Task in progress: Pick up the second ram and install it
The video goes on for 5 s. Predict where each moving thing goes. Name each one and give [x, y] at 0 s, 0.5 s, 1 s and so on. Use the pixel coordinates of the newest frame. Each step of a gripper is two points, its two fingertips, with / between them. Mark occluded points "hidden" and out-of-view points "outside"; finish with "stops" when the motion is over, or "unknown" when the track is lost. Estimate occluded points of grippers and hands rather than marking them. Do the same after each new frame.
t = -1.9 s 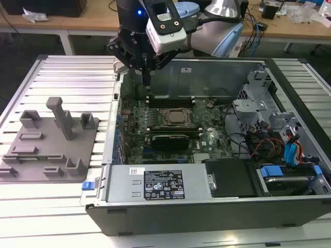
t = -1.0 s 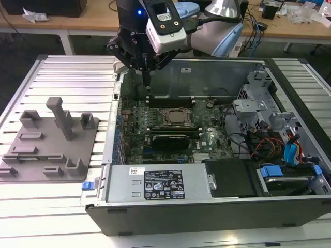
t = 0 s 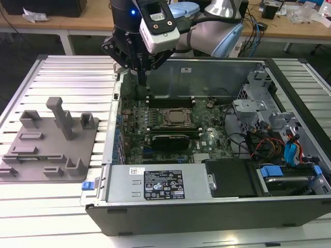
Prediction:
gripper: [139, 94]/[139, 94] [139, 94]/[139, 94] [137, 94]/[137, 94] [133, 94]/[133, 94] [128, 94]/[128, 94] [124, 94]/[124, 94] [117, 94]/[117, 94] [111, 94]/[111, 94] [103, 94]/[103, 94] [95, 94]/[95, 94] [91, 95]/[91, 95]

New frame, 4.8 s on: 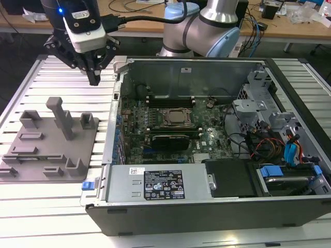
gripper: [92, 95]/[92, 95] [88, 95]/[88, 95] [83, 95]/[83, 95] [78, 95]/[78, 95] [73, 95]/[73, 95] [66, 95]/[66, 95] [61, 95]/[61, 95] [57, 95]/[57, 95] [53, 95]/[53, 95] [47, 95]/[47, 95] [41, 95]/[41, 95]

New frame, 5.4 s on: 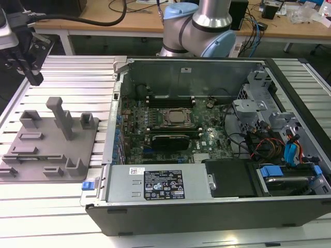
gripper: [35, 95]/[35, 95] [27, 96]/[27, 96] [20, 96]/[20, 96] [12, 97]/[12, 97] [7, 97]/[7, 97] [7, 102]/[7, 102] [7, 110]/[7, 110] [8, 122]/[8, 122] [13, 130]/[13, 130] [20, 139]/[20, 139] [22, 143]/[22, 143]

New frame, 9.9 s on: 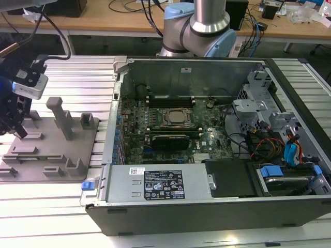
gripper: [19, 147]/[19, 147] [19, 147]/[19, 147] [20, 149]/[20, 149] [20, 150]/[20, 150] [21, 150]/[21, 150] [23, 153]/[23, 153] [25, 156]/[25, 156] [23, 159]/[23, 159] [24, 162]/[24, 162] [23, 163]/[23, 163] [24, 161]/[22, 165]

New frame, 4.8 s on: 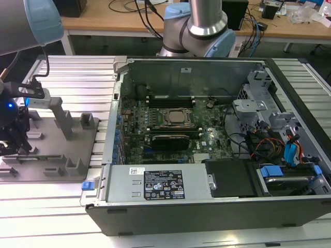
gripper: [23, 163]/[23, 163] [26, 157]/[21, 169] [26, 158]/[21, 169] [28, 161]/[24, 172] [27, 161]/[23, 173] [26, 163]/[24, 171] stops

